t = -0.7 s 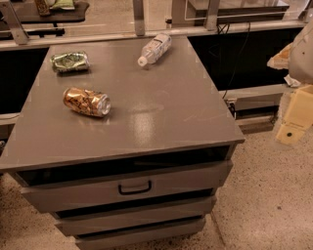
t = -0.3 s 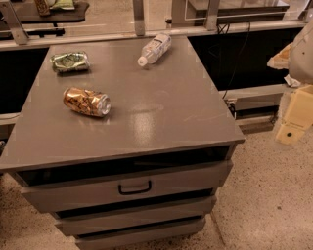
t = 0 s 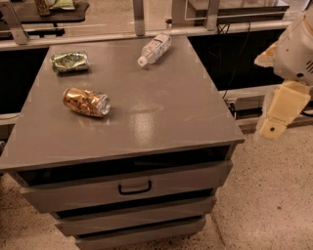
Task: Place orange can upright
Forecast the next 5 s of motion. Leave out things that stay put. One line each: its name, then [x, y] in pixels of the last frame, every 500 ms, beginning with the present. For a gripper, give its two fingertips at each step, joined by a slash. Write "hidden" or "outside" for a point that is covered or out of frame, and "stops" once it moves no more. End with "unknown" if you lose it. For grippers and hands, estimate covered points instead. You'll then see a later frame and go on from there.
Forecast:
orange can: [87, 102] [87, 102] [87, 102] [87, 102] [87, 102] [87, 102] [87, 102] [88, 101] [88, 101] [89, 98] [90, 92]
robot gripper: [264, 141]/[256, 62] [201, 127]/[208, 57] [163, 120]/[178, 54] [139, 115]/[156, 52] [115, 110]/[134, 51] [86, 105]/[105, 50] [66, 107]/[85, 56] [69, 109]/[83, 69] [72, 112]/[81, 82] [74, 110]/[80, 89] [74, 101]/[82, 81]

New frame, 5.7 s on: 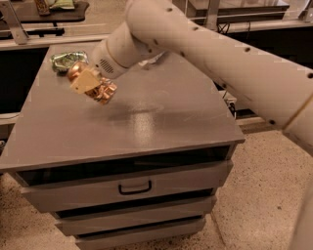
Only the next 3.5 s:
orange can: [92, 83] [107, 79] [129, 80] [136, 84] [140, 86] [140, 87] stops
robot gripper: [74, 89]/[85, 71] [90, 82]/[99, 64] [113, 81]/[122, 64] [122, 86]/[130, 70] [126, 88]/[133, 71] [127, 91]/[134, 72] [131, 106]/[140, 75] [146, 116]/[162, 77]

